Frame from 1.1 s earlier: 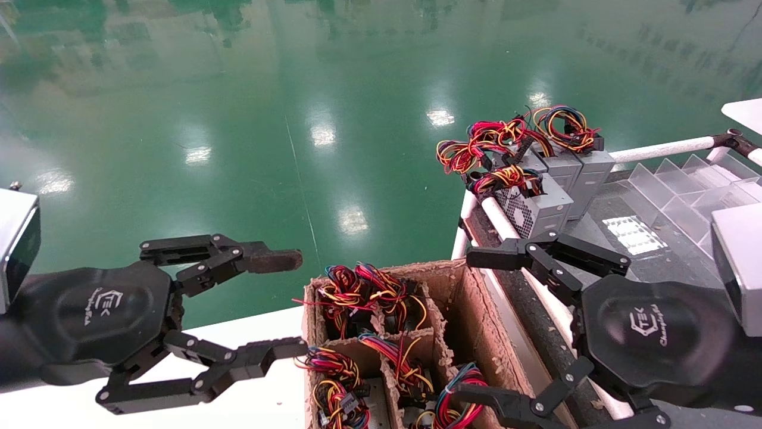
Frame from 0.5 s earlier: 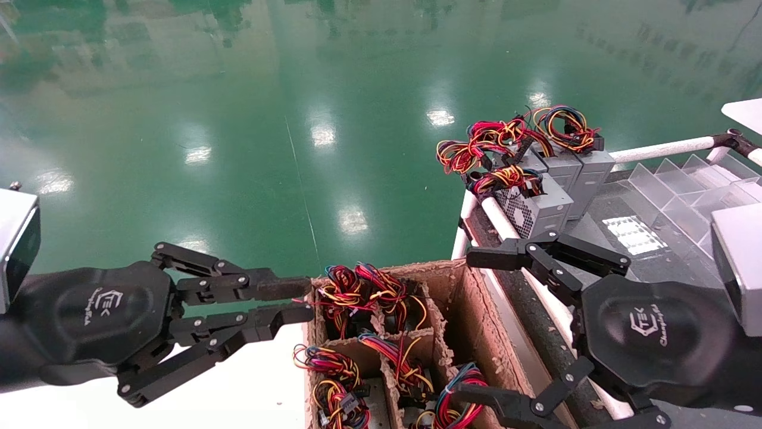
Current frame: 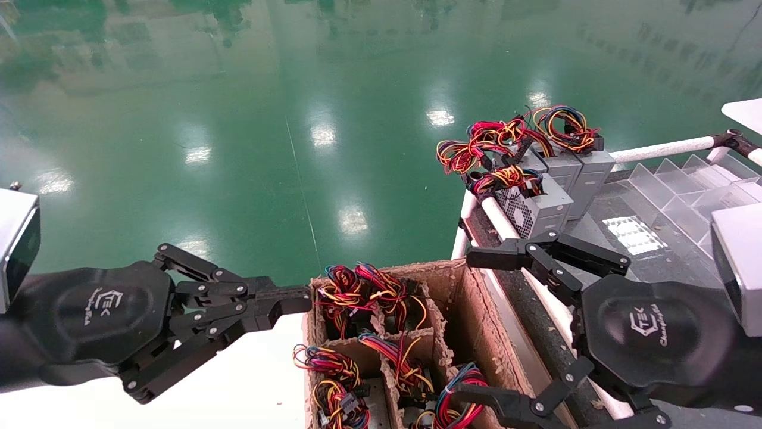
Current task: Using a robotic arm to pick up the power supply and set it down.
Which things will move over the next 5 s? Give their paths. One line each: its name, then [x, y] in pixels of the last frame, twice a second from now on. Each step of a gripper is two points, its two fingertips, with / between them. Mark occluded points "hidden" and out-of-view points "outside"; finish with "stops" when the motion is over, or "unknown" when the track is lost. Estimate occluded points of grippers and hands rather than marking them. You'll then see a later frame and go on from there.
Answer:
gray power supply with bundled cables: [458, 415] [458, 415] [458, 415] [458, 415] [457, 414] [455, 409] [454, 401] [452, 393] [452, 355] [476, 290] [544, 226]
robot's left gripper: [312, 303]/[312, 294] [312, 308]/[312, 290] [307, 332]/[306, 270] [295, 359]/[295, 251] [288, 369]/[289, 244] stops
robot's right gripper: [460, 386]/[467, 282] [473, 385]/[482, 303] [486, 423]/[486, 350] [471, 410]/[473, 349] [464, 394]/[467, 354] [463, 388]/[464, 373] [460, 376]/[461, 370] [452, 330]/[453, 324] [474, 259]/[475, 253] [530, 158]/[532, 151] [628, 90]/[632, 84]

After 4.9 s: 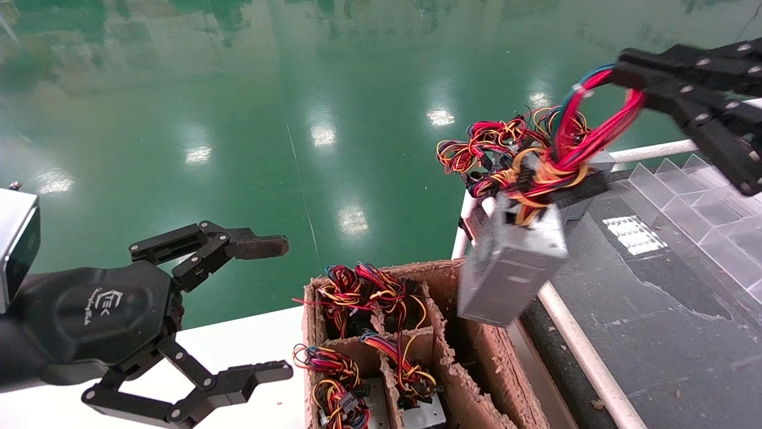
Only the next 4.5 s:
gray power supply with bundled cables: [524, 229] [624, 216] [653, 238] [632, 228] [608, 204] [592, 200] [585, 194] [579, 197] stops
robot's right gripper: [606, 96]/[610, 90] [711, 90]/[716, 85] [737, 124]/[741, 120] [702, 127]/[706, 124] [662, 110]/[666, 107] [628, 105]/[631, 102] [599, 95]/[602, 92] [593, 98]/[596, 95] [590, 97]/[594, 93] [580, 81]/[595, 66]

